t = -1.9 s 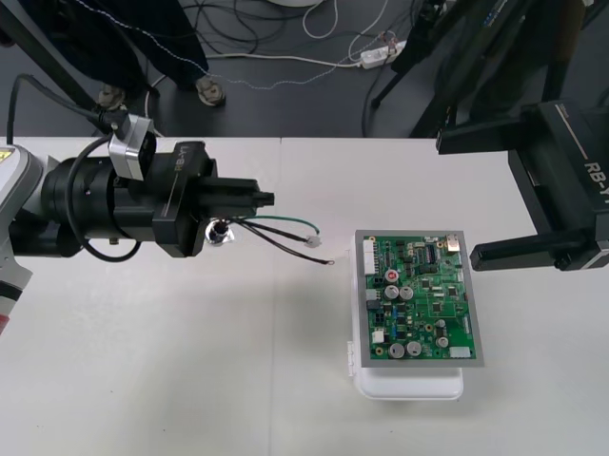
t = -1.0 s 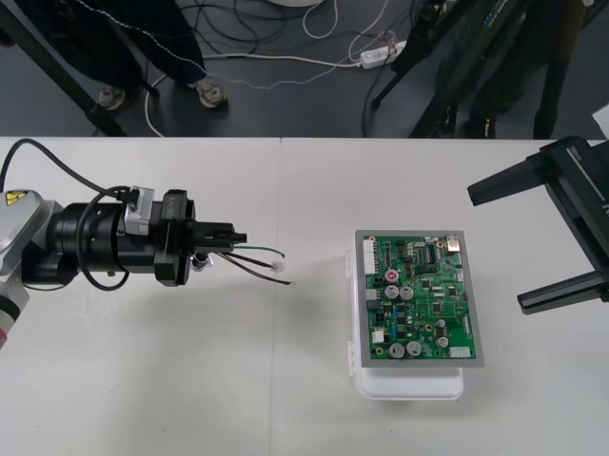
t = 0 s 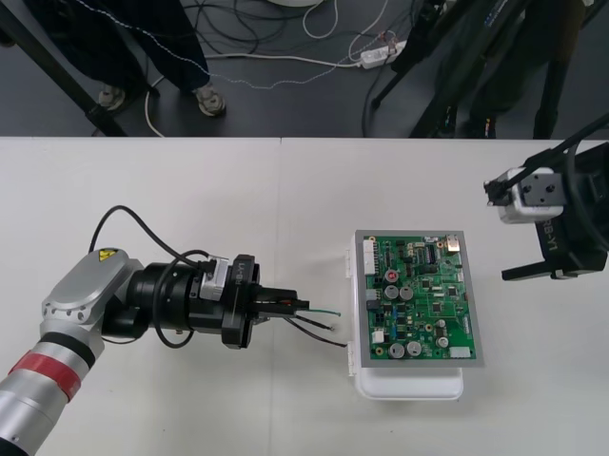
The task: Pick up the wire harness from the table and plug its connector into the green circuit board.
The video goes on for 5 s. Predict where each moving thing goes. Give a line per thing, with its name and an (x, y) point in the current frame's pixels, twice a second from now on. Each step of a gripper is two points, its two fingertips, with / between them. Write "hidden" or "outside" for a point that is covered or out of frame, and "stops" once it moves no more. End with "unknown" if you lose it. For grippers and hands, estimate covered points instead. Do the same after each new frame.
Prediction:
wire harness with connectors: (296, 317) (304, 322) (311, 322) (315, 315) (320, 318) (324, 318) (325, 318) stops
robot's left gripper: (290, 314)/(291, 306) (299, 321)/(300, 313) (311, 315)/(311, 307) (318, 303)/(319, 296) (336, 309)/(336, 302) (345, 313)/(345, 305) (345, 312)/(345, 304) (345, 314)/(345, 306) (346, 313)/(346, 306) (351, 318)/(351, 310) (351, 317)/(351, 309)
robot's right gripper: (504, 268)/(488, 194) (521, 274)/(506, 207) (527, 297)/(512, 236) (524, 302)/(510, 241) (516, 308)/(503, 248) (505, 320)/(490, 262) (498, 320)/(484, 262) (496, 319)/(482, 260) (484, 316)/(475, 258) (476, 319)/(468, 260) (474, 319)/(466, 260)

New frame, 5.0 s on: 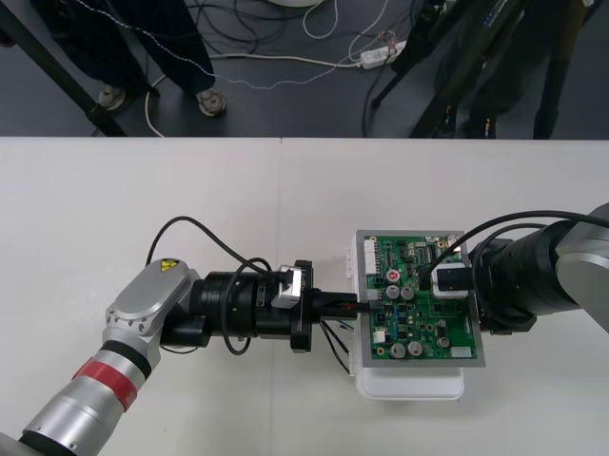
robot's left gripper: (351, 317)/(351, 309) (351, 317)/(351, 309) (350, 314)/(350, 306) (350, 313)/(350, 305) (355, 315)/(355, 308) (357, 315)/(357, 307) (358, 316)/(358, 308) (358, 316)/(358, 308) (354, 318)/(353, 296) (311, 307)/(310, 278) (250, 274)/(251, 243)
robot's right gripper: (474, 319)/(466, 260) (474, 319)/(466, 261) (474, 321)/(466, 263) (475, 323)/(466, 264) (475, 324)/(466, 265) (475, 324)/(466, 265) (475, 325)/(466, 265) (475, 325)/(466, 266) (475, 325)/(466, 266) (474, 325)/(465, 266) (490, 325)/(480, 264)

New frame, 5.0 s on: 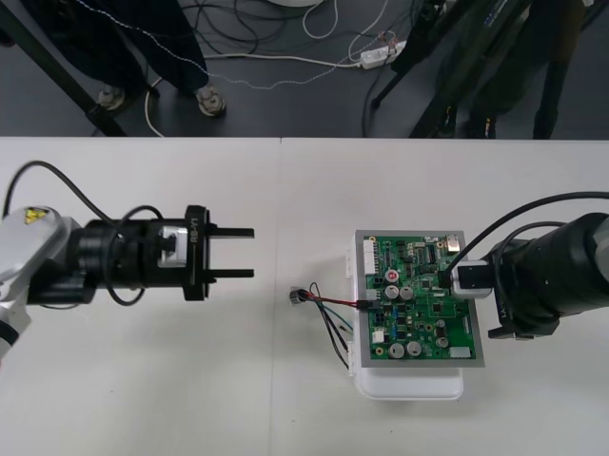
robot's left gripper: (250, 274)/(251, 243) (168, 221)/(174, 185) (127, 148)/(130, 110) (125, 139)/(127, 101) stops
robot's right gripper: (490, 325)/(480, 264) (501, 301)/(495, 235) (503, 287)/(487, 209) (525, 269)/(501, 178) (528, 262)/(503, 171) (530, 257)/(506, 168) stops

